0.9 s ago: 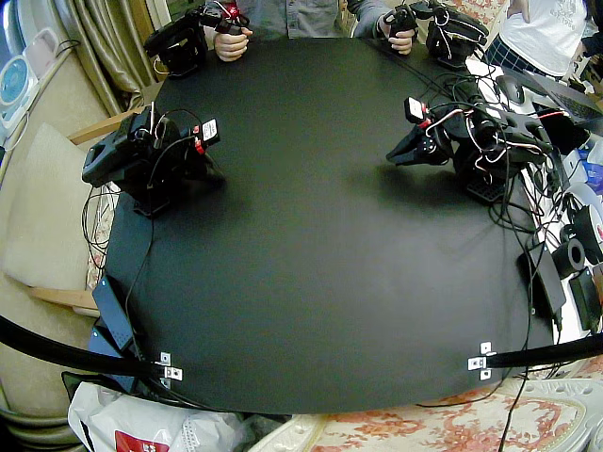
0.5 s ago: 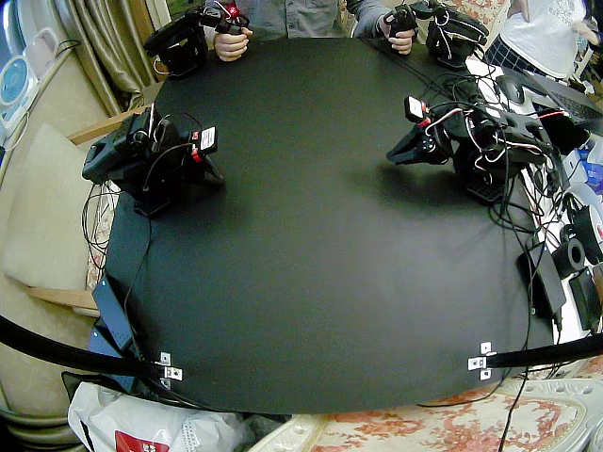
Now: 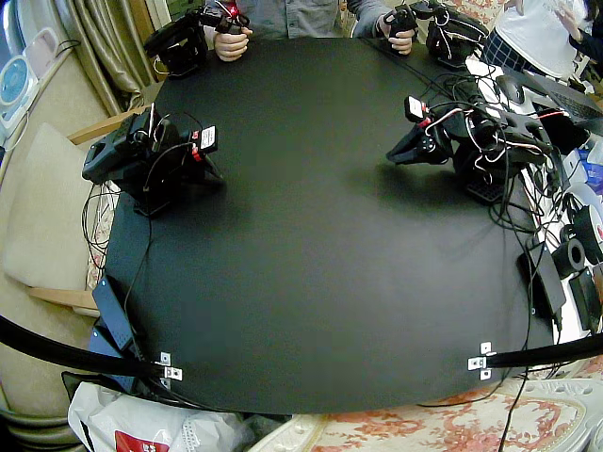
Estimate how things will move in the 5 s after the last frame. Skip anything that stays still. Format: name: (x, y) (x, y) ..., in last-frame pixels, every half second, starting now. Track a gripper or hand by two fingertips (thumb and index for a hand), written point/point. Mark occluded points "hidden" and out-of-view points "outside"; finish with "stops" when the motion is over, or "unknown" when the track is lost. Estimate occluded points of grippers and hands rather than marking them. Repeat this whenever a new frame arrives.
left gripper: (224, 180)/(220, 184) (224, 180)/(220, 184) (224, 180)/(220, 184) (224, 180)/(220, 184) (224, 180)/(220, 184) (224, 180)/(220, 184) (232, 152)/(228, 157) (252, 82)/(247, 89) (233, 48)/(230, 56) (167, 1)/(171, 9) (175, 13)/(179, 22)
second person's hand: (506, 6)/(521, 14) outside outside (363, 80)/(340, 10) (368, 82)/(345, 14) (386, 98)/(377, 43) (435, 107)/(447, 68) (511, 76)/(526, 40) (486, 49)/(490, 24) (421, 13)/(412, 13) (430, 5)/(420, 6)

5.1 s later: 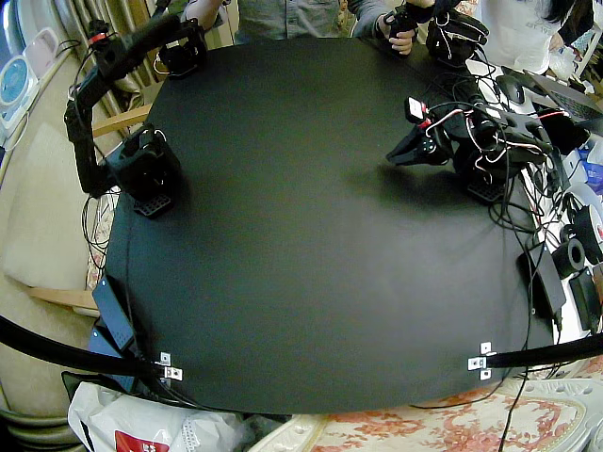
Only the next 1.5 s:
left gripper: (176, 16)/(180, 24) (169, 7)/(173, 15) (208, 56)/(207, 63) (220, 182)/(217, 186)
second person's hand: (432, 4)/(422, 5) (467, 8)/(458, 7) (501, 13)/(516, 22) (497, 19)/(517, 24)

